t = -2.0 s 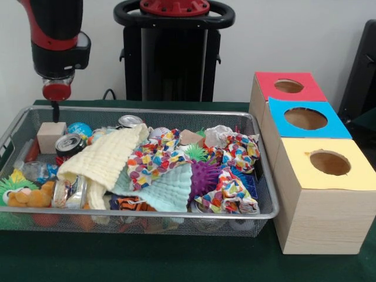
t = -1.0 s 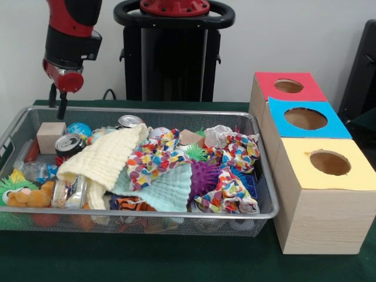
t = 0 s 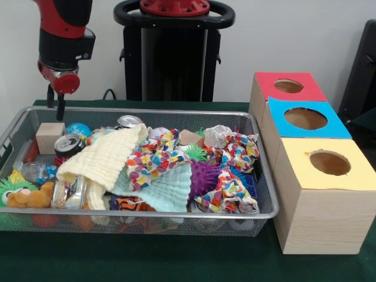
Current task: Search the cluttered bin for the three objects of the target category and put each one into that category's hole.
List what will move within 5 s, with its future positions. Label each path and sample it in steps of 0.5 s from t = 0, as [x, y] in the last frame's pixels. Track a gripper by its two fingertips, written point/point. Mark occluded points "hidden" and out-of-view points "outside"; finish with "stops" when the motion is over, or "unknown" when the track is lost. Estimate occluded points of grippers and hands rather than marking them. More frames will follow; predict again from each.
gripper: [57, 115]/[49, 105] [55, 116]/[47, 105] [55, 117]/[47, 106] [54, 117]/[46, 106] [54, 117]/[46, 106] [55, 117]/[46, 106] [55, 117]/[47, 106] [56, 116]/[48, 105] [63, 115]/[54, 105] [87, 107]/[77, 98] [97, 94]/[87, 85]

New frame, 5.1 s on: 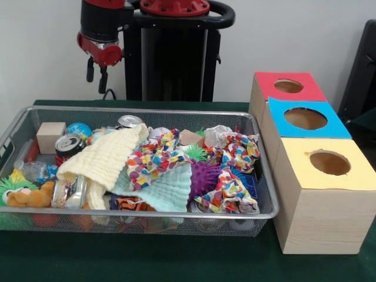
gripper: [98, 89]/[89, 81] [88, 91]/[78, 84] [77, 117]/[65, 110] [63, 150]/[51, 143] [63, 160]/[51, 153] [57, 160]/[45, 152] [51, 161]/[39, 153] [58, 169]/[46, 161] [49, 171]/[37, 163] [44, 169]/[33, 161] [41, 173]/[29, 165]

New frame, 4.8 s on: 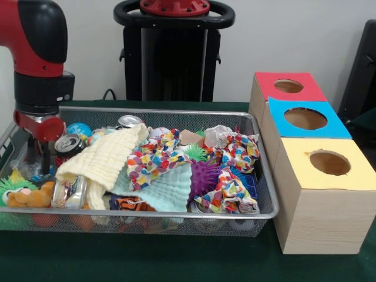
crushed clear plastic bottle: [32, 172] [28, 179] [27, 183] [27, 184] [28, 180] [36, 176] stops
gripper: [42, 170]/[31, 163] [37, 180]/[25, 172] [34, 187]/[25, 181] [31, 186]/[26, 183] [31, 181]/[28, 179] [23, 154]/[23, 154] [11, 131]/[11, 131] [14, 133]/[1, 125] [30, 140]/[18, 132] [58, 156]/[46, 148] [43, 168]/[26, 167]

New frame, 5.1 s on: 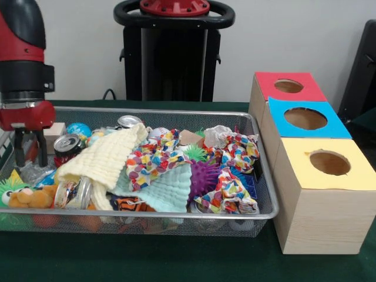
crushed red soda can: [69, 150] [69, 150] [69, 150] [69, 150] [69, 150] [69, 150] [69, 150] [67, 150] [63, 149] [58, 149] [62, 149]
pale yellow cloth: [103, 162] [103, 162] [103, 162] [109, 167] [110, 167] [104, 161] stops
yellow and blue plush duck: [102, 140] [102, 140] [102, 140] [103, 142] [103, 142] [100, 140] [100, 140] [100, 141] [94, 141] [91, 137] [94, 139]
gripper: [39, 166]/[21, 167] [71, 151]/[48, 158] [114, 137]/[95, 146] [140, 151]/[127, 158] [141, 153]/[129, 159] [123, 136]/[107, 140] [117, 123]/[100, 126] [111, 136]/[93, 139] [103, 148]/[84, 152] [98, 141]/[80, 145] [95, 123]/[75, 128]

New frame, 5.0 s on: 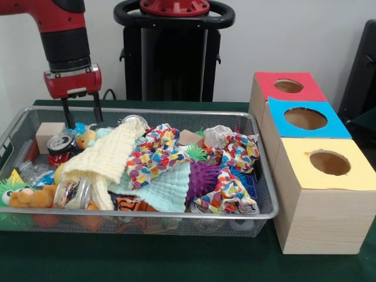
crushed red soda can: [62, 149] [62, 149] [62, 149] [62, 149] [62, 149] [63, 150] [59, 153] [52, 157] [49, 156] [47, 153] [47, 153]
gripper: [96, 125]/[76, 130] [89, 119]/[67, 124] [86, 120]/[64, 124] [73, 126]/[51, 130] [63, 131]/[41, 135] [73, 136]/[52, 141] [74, 141]/[54, 145] [64, 145]/[43, 150] [62, 145]/[41, 149] [53, 134]/[32, 138] [42, 127]/[20, 130]

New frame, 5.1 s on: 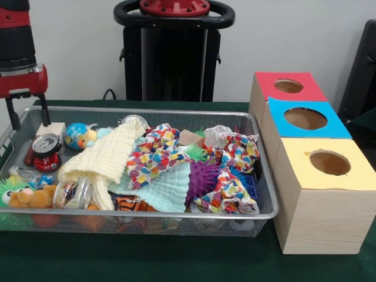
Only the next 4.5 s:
gripper: [42, 127]/[20, 130] [48, 145]/[26, 149] [50, 158]/[28, 159] [32, 159]/[13, 156] [30, 158]/[13, 154] [30, 158]/[12, 154] [30, 160]/[12, 155] [28, 163]/[10, 159] [26, 167]/[8, 163] [21, 177]/[2, 173]

